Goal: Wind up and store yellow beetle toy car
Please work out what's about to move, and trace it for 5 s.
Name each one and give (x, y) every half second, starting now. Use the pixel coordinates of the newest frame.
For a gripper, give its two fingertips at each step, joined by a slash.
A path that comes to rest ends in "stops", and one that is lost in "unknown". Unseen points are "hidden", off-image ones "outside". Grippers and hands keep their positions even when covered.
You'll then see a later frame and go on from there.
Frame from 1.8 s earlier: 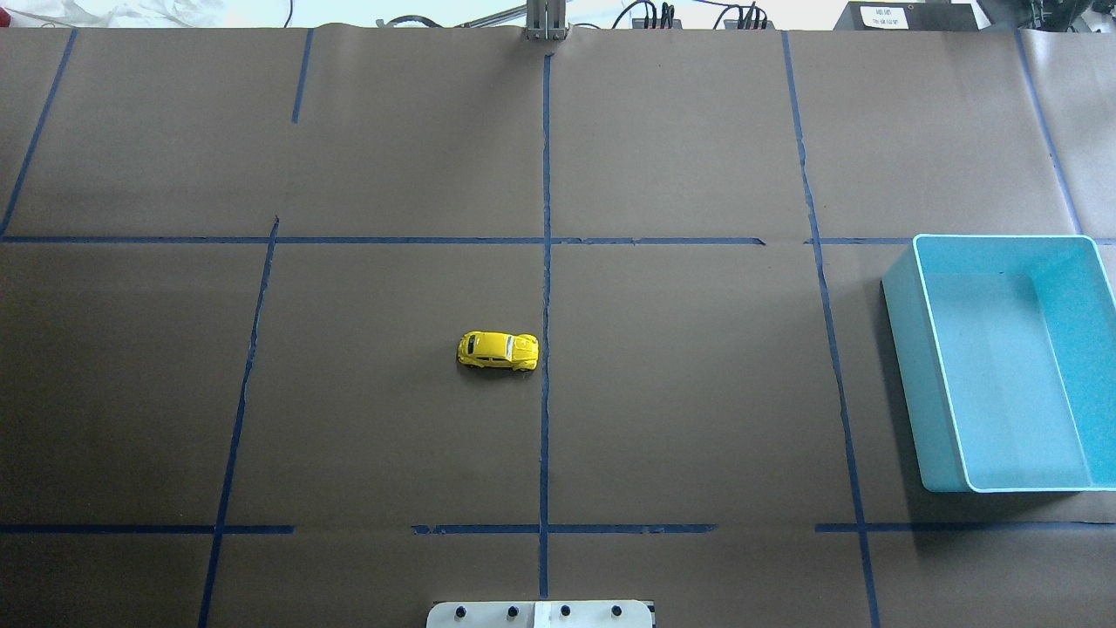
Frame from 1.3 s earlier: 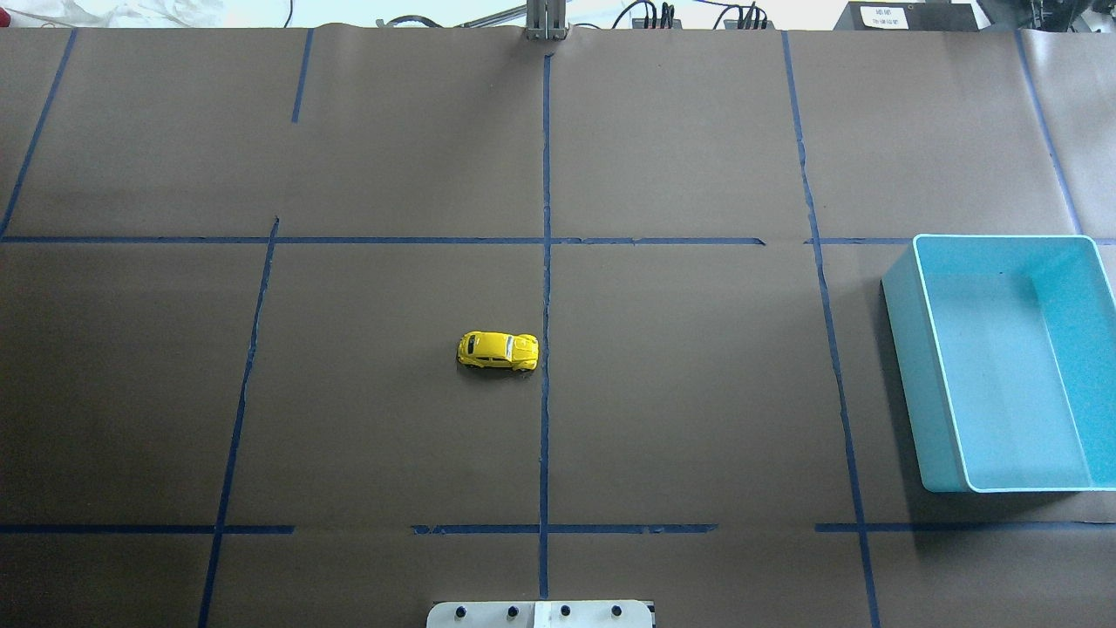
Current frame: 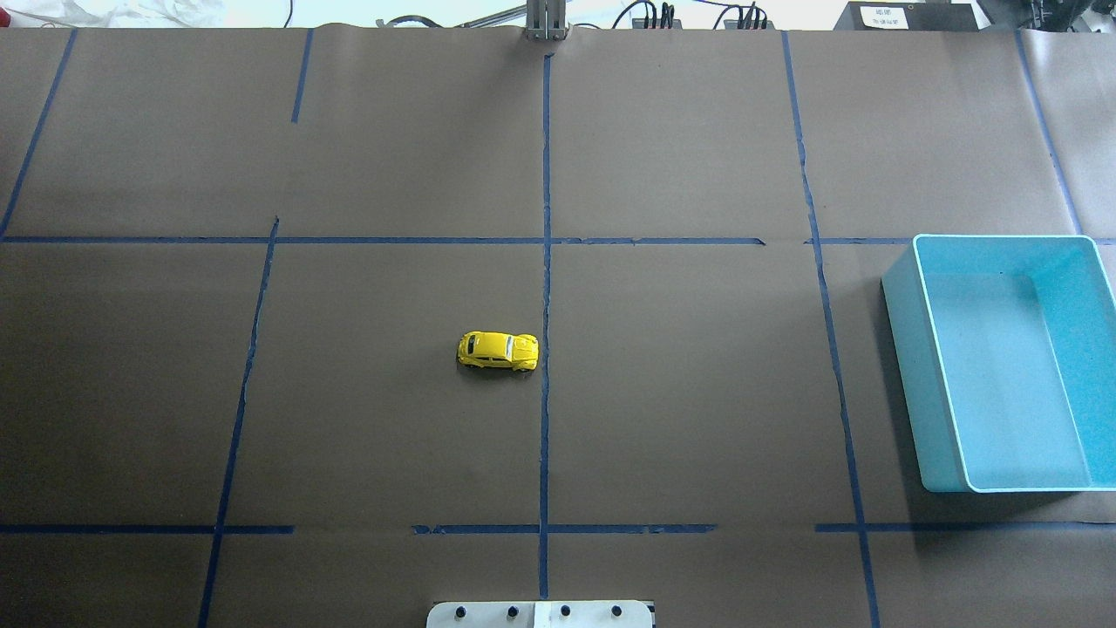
robot's left gripper: outside outside (87, 257)/(132, 302) (215, 334)/(248, 391) (324, 349)/(355, 411) (412, 323)/(437, 388) (474, 328)/(481, 399) (480, 334)/(475, 402) (499, 307)/(491, 374) (508, 303)/(502, 368) (509, 310)/(503, 371)

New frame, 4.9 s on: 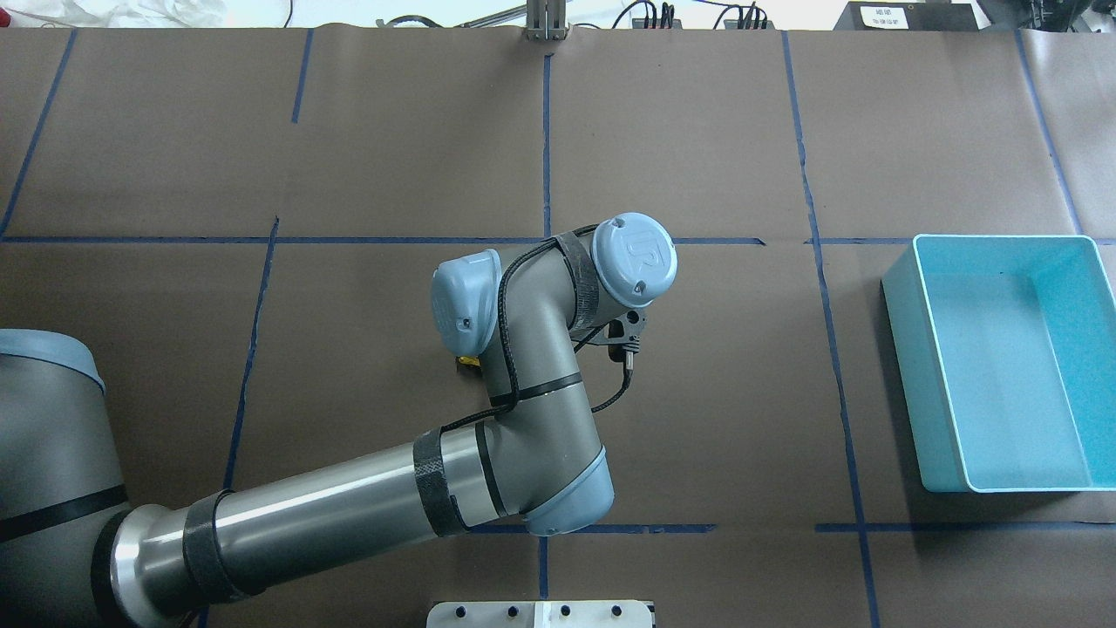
yellow beetle toy car: (499, 351) (499, 351) (499, 351) (499, 351) hidden hidden (542, 356) (551, 366) (543, 371) (521, 371) (489, 365)
robot's left gripper: (510, 309)/(503, 371) (509, 313)/(503, 371) (509, 317)/(504, 369) (511, 318)/(506, 370) (511, 340)/(508, 369) (523, 341)/(521, 370) (545, 337)/(542, 367) (556, 355)/(554, 385) (550, 360)/(548, 390) (531, 358)/(528, 388) (496, 349)/(494, 379)

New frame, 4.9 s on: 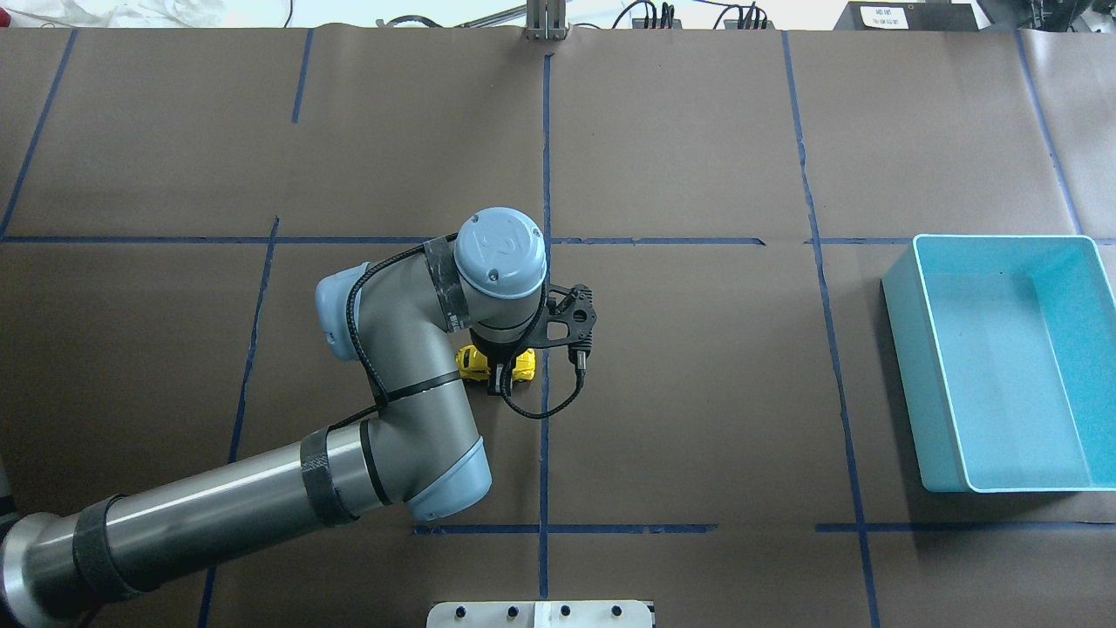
yellow beetle toy car: (497, 365) (469, 368) (467, 368) (651, 373) (839, 375) (849, 375) stops
robot's left gripper: (505, 350)/(503, 379) (471, 354)/(468, 383) (454, 333)/(449, 387) (447, 311)/(442, 376) (344, 296)/(342, 364) (142, 262)/(152, 333) outside outside outside outside outside
robot's right gripper: outside outside outside outside outside outside (1073, 136)/outside (949, 193)/(1010, 161) (901, 232)/(938, 182) (876, 292)/(882, 228) (861, 359)/(856, 295)

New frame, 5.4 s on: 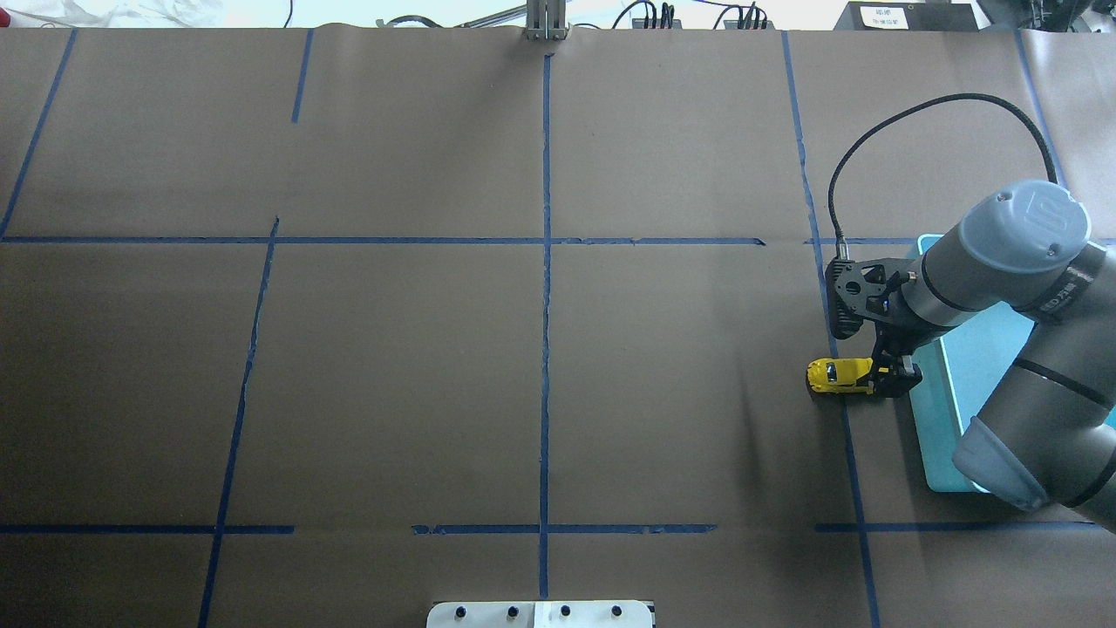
yellow beetle toy car: (849, 375) (849, 375) (849, 375) (846, 380) (839, 380) (839, 363) (917, 314) (947, 338) (974, 366) (1001, 393) (990, 398)
robot's right gripper: (857, 385)/(849, 322) (850, 402)/(840, 340) (854, 416)/(843, 355) (849, 417)/(839, 363) (836, 403)/(830, 373) (836, 383)/(831, 352) (910, 336)/(907, 302) (1062, 365)/(1055, 329) (1069, 383)/(1062, 351) (1005, 412)/(1000, 382) (978, 418)/(973, 388)

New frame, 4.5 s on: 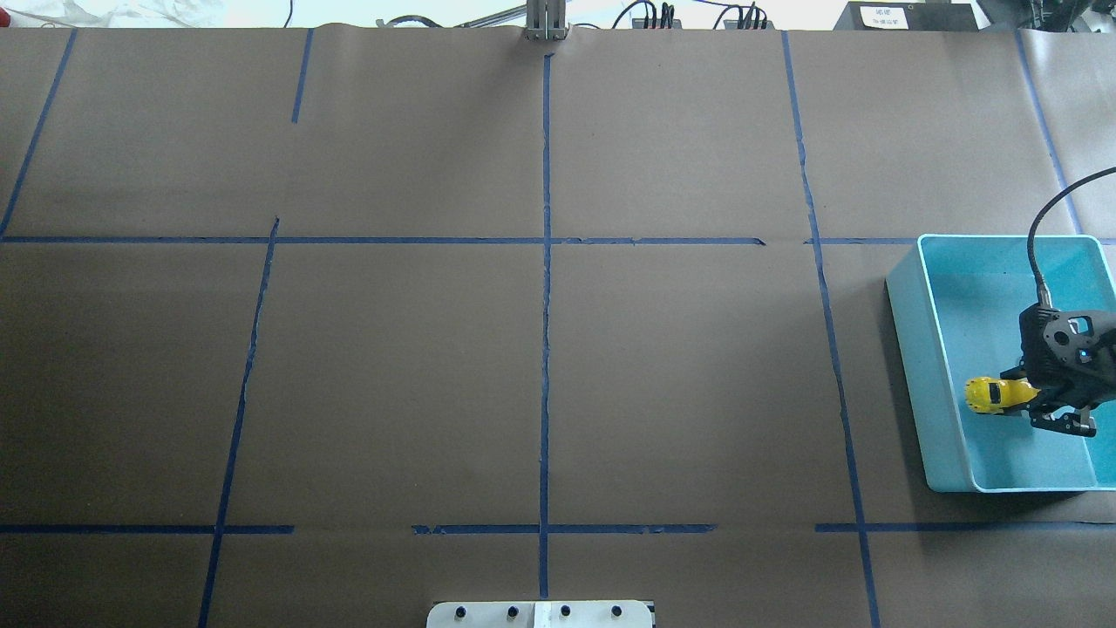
robot's right gripper: (1002, 413)/(998, 382) (978, 418)/(973, 388) (981, 428)/(973, 383) (996, 417)/(987, 351) (1068, 353)/(1076, 287) (1114, 303)/outside outside outside outside outside outside

